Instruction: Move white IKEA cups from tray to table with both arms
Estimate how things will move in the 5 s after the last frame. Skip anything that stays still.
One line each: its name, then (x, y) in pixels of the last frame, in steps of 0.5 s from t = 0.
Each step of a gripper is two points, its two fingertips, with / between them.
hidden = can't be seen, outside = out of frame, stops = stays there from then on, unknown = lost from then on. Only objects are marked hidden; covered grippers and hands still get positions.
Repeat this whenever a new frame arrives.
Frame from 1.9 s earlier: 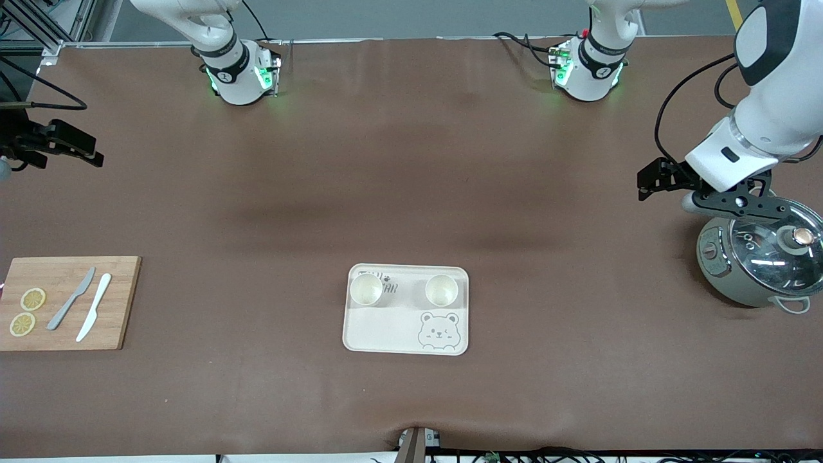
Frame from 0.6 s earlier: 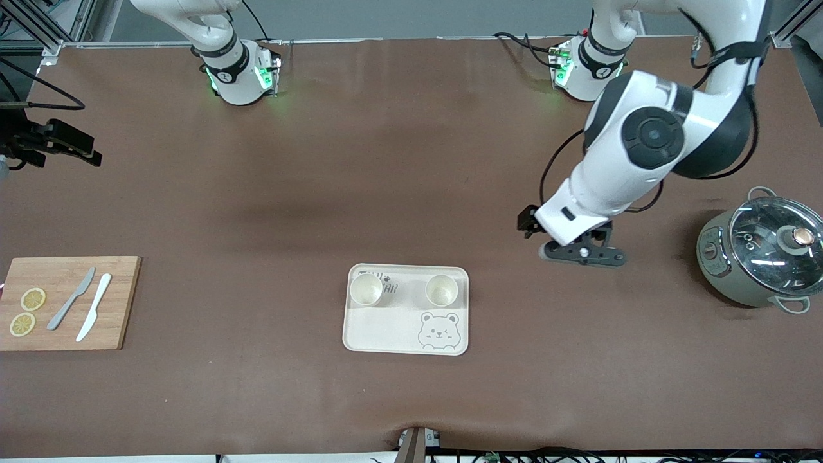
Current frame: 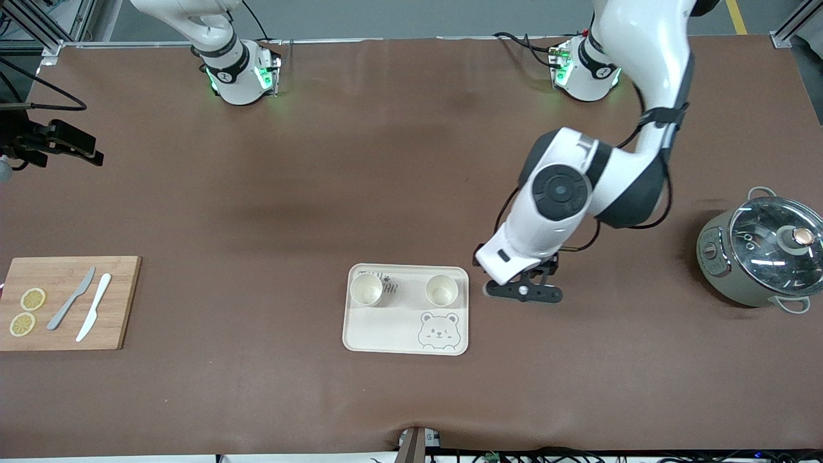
white cup: (441, 291) (441, 291) (441, 291) (441, 291) (441, 291) (441, 291) (440, 291) (441, 291) (461, 286) (505, 265) (546, 236)
robot's left gripper: (487, 268)/(530, 273) (457, 278)/(498, 282) (452, 285)/(490, 288) (445, 291)/(481, 293) (439, 293)/(474, 294) (439, 294)/(472, 295) (449, 295)/(456, 295) (452, 297)/(453, 297) (464, 290)/(465, 290) (530, 269)/(531, 269) (563, 240)/(564, 241)
robot's right gripper: (49, 162)/(101, 161) (49, 162)/(101, 160) (49, 162)/(101, 160) (51, 161)/(103, 159) (51, 160)/(103, 159) (51, 160)/(102, 159) (52, 161)/(103, 160) (55, 163)/(106, 162) (75, 176)/(123, 175) (99, 194)/(143, 194) (124, 204)/(165, 208)

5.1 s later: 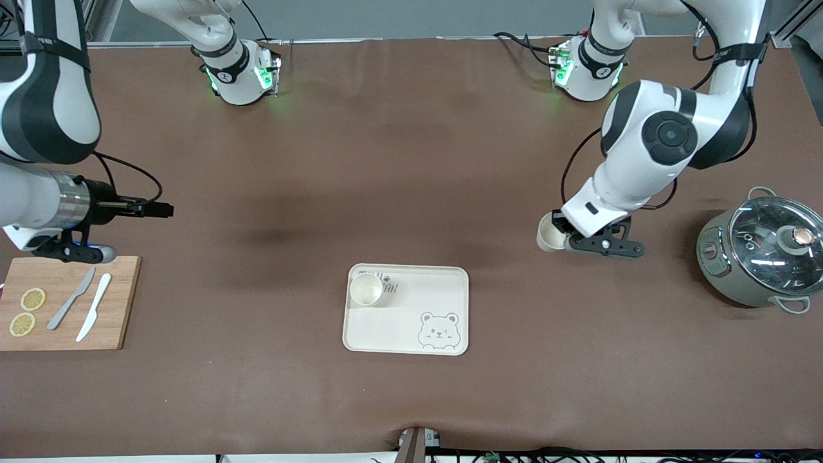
white cup: (553, 232) (568, 223) (573, 218) (569, 211) stops
robot's left gripper: (568, 237)/(570, 237) (580, 228)/(581, 228) (586, 224)/(587, 224) (581, 217)/(582, 217) (578, 209)/(579, 210) (582, 206)/(583, 206) (582, 207)/(584, 208) (581, 212)/(582, 212) (571, 211)/(584, 215) (567, 210)/(592, 217) (567, 213)/(599, 222)
robot's right gripper: (131, 206)/(172, 211) (175, 214)/(212, 227) (218, 223)/(251, 243) (249, 230)/(278, 254) (276, 240)/(300, 267) (310, 244)/(329, 274) (336, 250)/(352, 281) (345, 253)/(360, 284) (350, 261)/(362, 289) (360, 268)/(367, 283) (363, 279)/(363, 280)

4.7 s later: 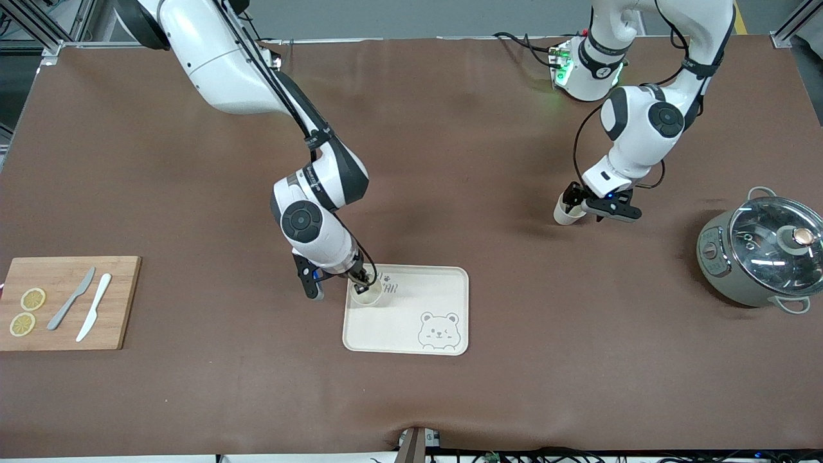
white cup: (366, 289) (364, 296) (335, 288) (303, 275) (274, 262) (241, 253) (222, 252) (203, 250) (195, 250) stops
robot's left gripper: (567, 212)/(595, 219) (566, 216)/(599, 224) (566, 220)/(600, 229) (565, 224)/(600, 233) (573, 228)/(611, 236) (580, 225)/(624, 230) (632, 213)/(681, 216) (649, 207)/(698, 209) (665, 209)/(716, 211) (657, 209)/(708, 211) (657, 210)/(708, 211)
robot's right gripper: (363, 274)/(365, 280) (361, 284)/(361, 285) (334, 277)/(334, 278) (292, 265)/(293, 265) (261, 254)/(262, 254) (221, 247)/(221, 247) (193, 244)/(194, 244) (181, 244)/(181, 244) stops

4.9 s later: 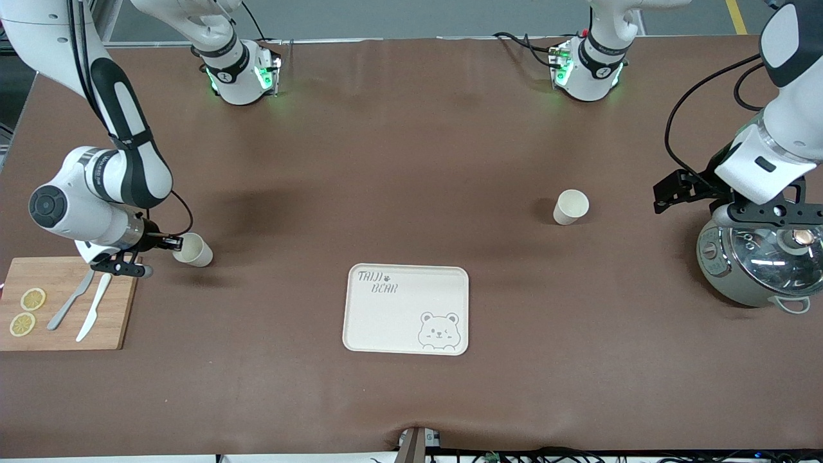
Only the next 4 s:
robot's right gripper: (176, 247)/(178, 247) (165, 243)/(188, 246) (163, 231)/(194, 235) (146, 226)/(179, 231) (124, 228)/(161, 232) (90, 213)/(133, 216) (79, 197)/(130, 199) (39, 174)/(92, 178) (37, 155)/(88, 159)

